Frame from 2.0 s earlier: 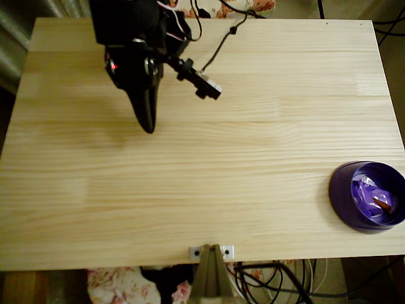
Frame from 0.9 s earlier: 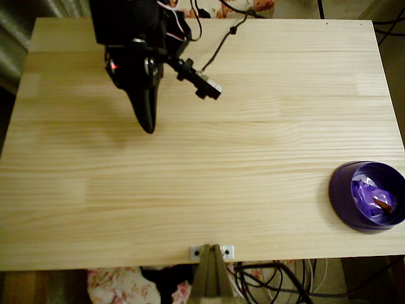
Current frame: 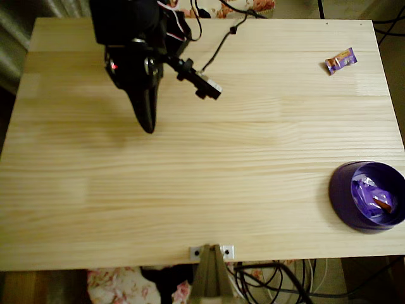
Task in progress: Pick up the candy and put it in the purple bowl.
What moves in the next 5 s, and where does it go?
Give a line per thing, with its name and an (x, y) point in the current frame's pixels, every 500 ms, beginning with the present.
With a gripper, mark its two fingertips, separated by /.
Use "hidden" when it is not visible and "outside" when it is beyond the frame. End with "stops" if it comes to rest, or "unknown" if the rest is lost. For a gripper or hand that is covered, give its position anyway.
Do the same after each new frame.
black robot gripper: (149, 132)/(151, 132) (147, 132)/(149, 133) (144, 132)/(147, 133) (171, 107)/(174, 107) (199, 81)/(201, 82) (231, 60)/(234, 60) (262, 49)/(277, 53) (267, 54)/(287, 62) (291, 43)/(317, 49) (310, 37)/(346, 49) (324, 32)/(368, 51)

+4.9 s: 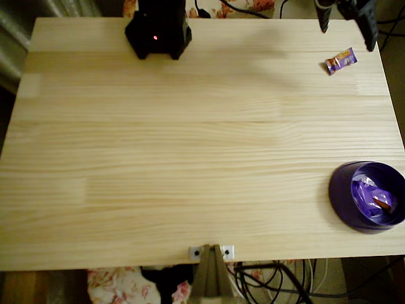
purple and orange wrapped candy: (341, 61) (341, 61) (341, 61) (341, 61) (341, 61) (338, 59) (337, 58) (338, 55) (345, 51) (364, 55) (396, 71)
black robot gripper: (324, 32)/(370, 51) (326, 32)/(359, 50) (346, 44)/(377, 62) (334, 51)/(359, 70) (330, 54)/(349, 67) (332, 56)/(344, 65) (332, 57)/(341, 63) (331, 58)/(337, 62) (338, 56)/(344, 58) (358, 60)/(365, 63) (389, 77)/(397, 80)

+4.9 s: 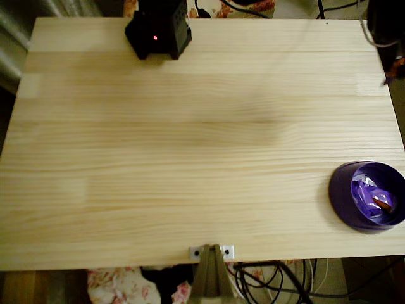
purple and orange wrapped candy: (396, 71) hidden hidden hidden hidden (375, 181) stops
black robot gripper: (389, 77)/(397, 80) outside outside outside outside outside (389, 170)/(400, 174) (389, 124)/(397, 127) (361, 34)/(364, 34) (218, 61)/(221, 62) (190, 90)/(193, 91)

